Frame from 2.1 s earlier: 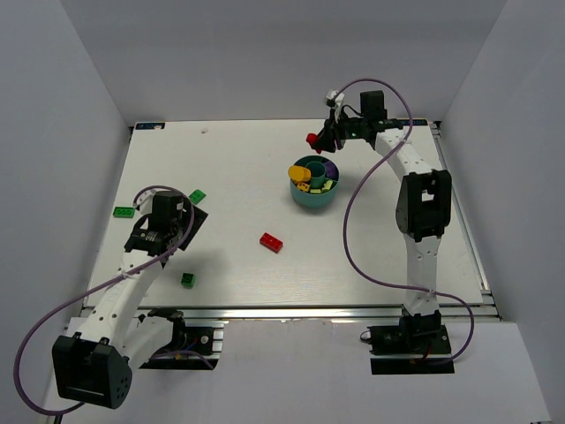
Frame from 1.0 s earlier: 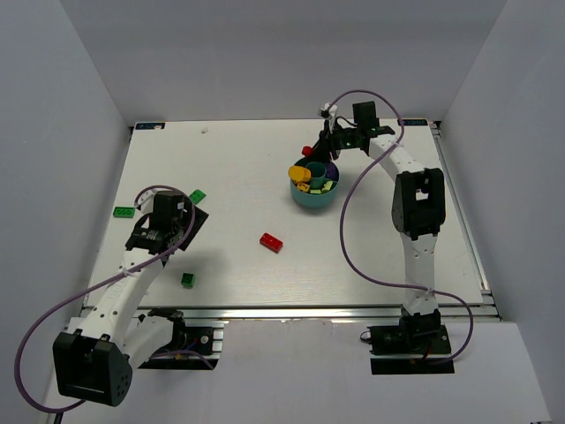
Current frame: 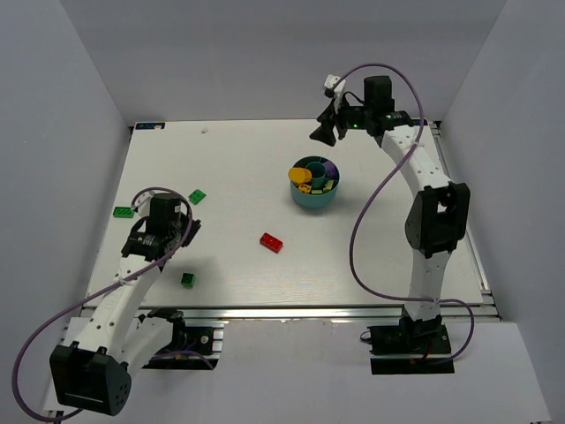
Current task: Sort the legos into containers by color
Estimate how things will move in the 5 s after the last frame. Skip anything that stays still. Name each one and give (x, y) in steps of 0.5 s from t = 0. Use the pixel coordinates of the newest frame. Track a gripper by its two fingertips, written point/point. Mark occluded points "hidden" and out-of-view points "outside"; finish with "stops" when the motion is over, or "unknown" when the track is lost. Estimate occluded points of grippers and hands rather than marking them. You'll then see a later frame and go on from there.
long red lego: (271, 242) (271, 242) (271, 242) (272, 243) (279, 221) (296, 155) (305, 138) (309, 143) (311, 152) (309, 161) (309, 163)
robot's left gripper: (197, 225)/(197, 225) (186, 244)/(199, 225) (180, 256)/(196, 236) (178, 259)/(194, 238) (180, 256)/(196, 236) (187, 247)/(202, 227) (189, 246)/(205, 227) (189, 246)/(205, 227) (189, 246)/(205, 227) (189, 246)/(205, 227) (194, 237)/(195, 237)
robot's right gripper: (308, 137)/(315, 122) (264, 218)/(267, 202) (256, 253)/(265, 231) (263, 244)/(270, 229) (257, 228)/(261, 219) (299, 125)/(308, 121) (302, 127)/(311, 126) (306, 133)/(316, 131) (308, 142)/(317, 140) (305, 147)/(320, 144) (308, 142)/(325, 131)

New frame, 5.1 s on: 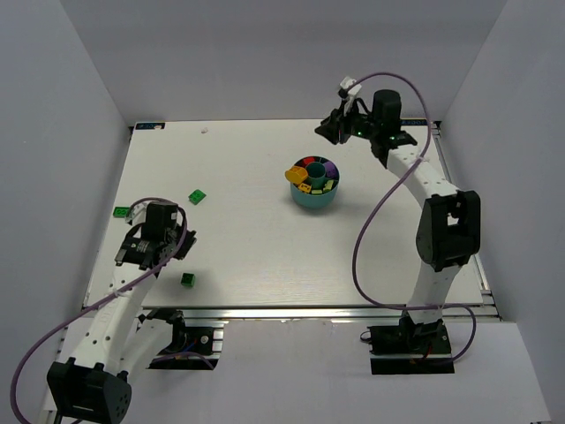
purple lego: hidden (159, 259) (159, 259) (159, 258) (167, 245) (206, 202) (252, 183) (265, 186) stops
robot's left gripper: (193, 239)/(193, 239) (164, 262)/(167, 233) (161, 264)/(159, 238) (156, 262)/(155, 248) (160, 253)/(160, 246) (218, 195)/(220, 188) (260, 184)/(265, 183) (267, 191)/(273, 194) stops
robot's right gripper: (314, 130)/(319, 124) (296, 165)/(299, 148) (299, 165)/(301, 152) (306, 164)/(309, 152) (306, 164)/(309, 154) (281, 169)/(285, 163) (275, 157)/(286, 155) (268, 162)/(276, 160) (260, 178)/(270, 175) (256, 183)/(267, 178) (257, 184)/(264, 180)

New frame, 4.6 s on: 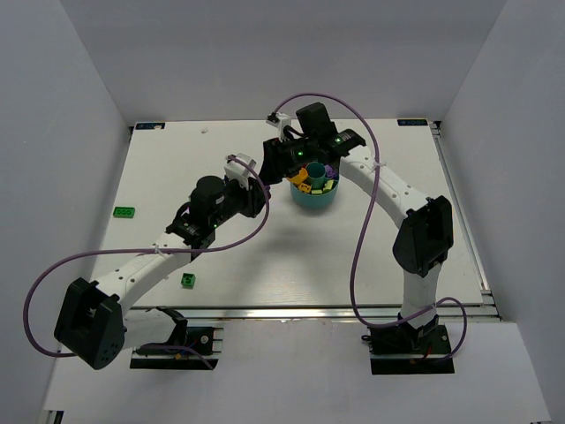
purple lego: (266, 188) (266, 188) (265, 185) (305, 160) (328, 159) (340, 160) (334, 163) (333, 166) stops
robot's left gripper: (264, 191)/(270, 194) (263, 190)/(270, 193) (250, 183)/(269, 191) (231, 190)/(252, 193) (216, 196)/(238, 196) (212, 202)/(233, 200) (211, 203)/(233, 201) (211, 203)/(233, 201) (211, 204)/(233, 201) (211, 204)/(233, 202) (201, 211)/(227, 204)
robot's right gripper: (256, 184)/(267, 179) (257, 183)/(263, 181) (260, 178)/(265, 175) (302, 151)/(309, 148) (335, 146)/(344, 142) (334, 157)/(342, 155) (329, 156)/(337, 154) (328, 160)/(336, 158) (329, 161)/(336, 160) (327, 164)/(339, 162) (330, 160)/(350, 155)

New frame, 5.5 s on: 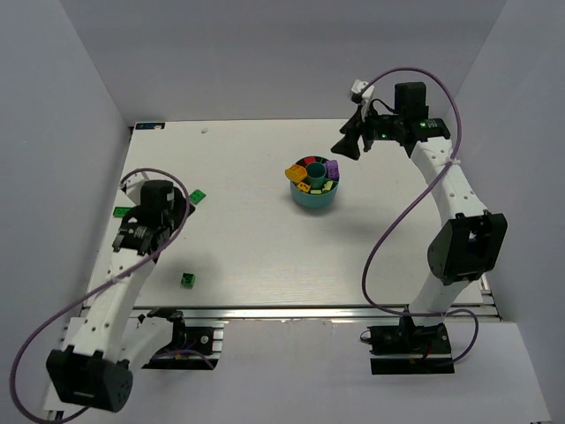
long green lego: (124, 212) hidden hidden (124, 212) (124, 212) (137, 214) (204, 194) (247, 189) (260, 189) (263, 188) (265, 188)
robot's left gripper: (170, 220)/(186, 204) (146, 239)/(155, 217) (129, 222)/(136, 201) (121, 219)/(129, 201) (122, 220)/(127, 209) (138, 218)/(142, 209) (208, 192)/(215, 188) (250, 196)/(257, 197) (257, 193)/(266, 196) (261, 192)/(269, 195) (262, 190)/(270, 192)
robot's right gripper: (330, 149)/(339, 132) (311, 165)/(317, 150) (309, 163)/(316, 149) (314, 161)/(321, 148) (316, 161)/(323, 147) (316, 161)/(323, 151) (293, 153)/(299, 149) (264, 175)/(272, 173) (259, 179)/(269, 177) (257, 182)/(264, 180) (261, 181)/(262, 181)

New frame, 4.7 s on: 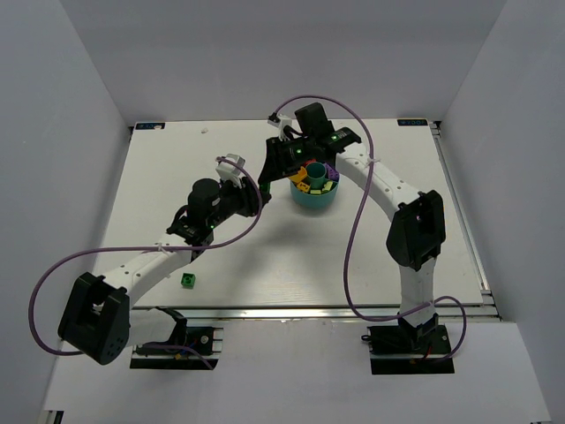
long green lego: (264, 188) (265, 187) (298, 171) (319, 161) (318, 162) hidden hidden hidden hidden hidden hidden
small green lego: (188, 280) (188, 280) (188, 280) (188, 280) (188, 280) (188, 280) (188, 280) (188, 280) (188, 280) (195, 246) (238, 194)
robot's left gripper: (262, 192)/(270, 195) (259, 189)/(270, 192) (237, 190)/(257, 190) (211, 211)/(232, 202) (203, 225)/(222, 212) (201, 231)/(216, 215) (190, 261)/(204, 242) (185, 296)/(198, 272) (186, 286)/(194, 269) (192, 250)/(197, 241) (238, 184)/(245, 178)
robot's right gripper: (258, 182)/(264, 181) (260, 181)/(263, 181) (290, 158)/(293, 157) (317, 147)/(320, 145) (315, 153)/(317, 151) (311, 155)/(319, 149) (304, 168)/(314, 146) (301, 176)/(306, 155) (302, 182)/(306, 162) (303, 173)/(307, 160) (317, 155)/(317, 155)

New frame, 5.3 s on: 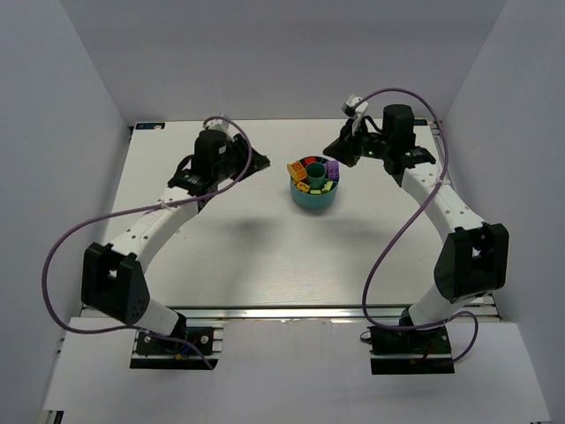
small green lego: (264, 163) (301, 151) hidden hidden (313, 173) stops
robot's left gripper: (260, 165)/(268, 161) (298, 150)/(306, 149) (315, 155)/(324, 155) (314, 158)/(323, 159) (309, 160)/(323, 162) (311, 151)/(313, 152) (205, 171)/(223, 157) (185, 190)/(207, 191) (183, 189)/(202, 196) (190, 189)/(205, 194) (199, 191)/(208, 192)
robot's right gripper: (323, 151)/(324, 150) (331, 147)/(332, 147) (344, 143)/(345, 142) (349, 142)/(351, 141) (349, 142)/(351, 141) (340, 152)/(356, 137) (337, 158)/(346, 147) (334, 165)/(344, 151) stops

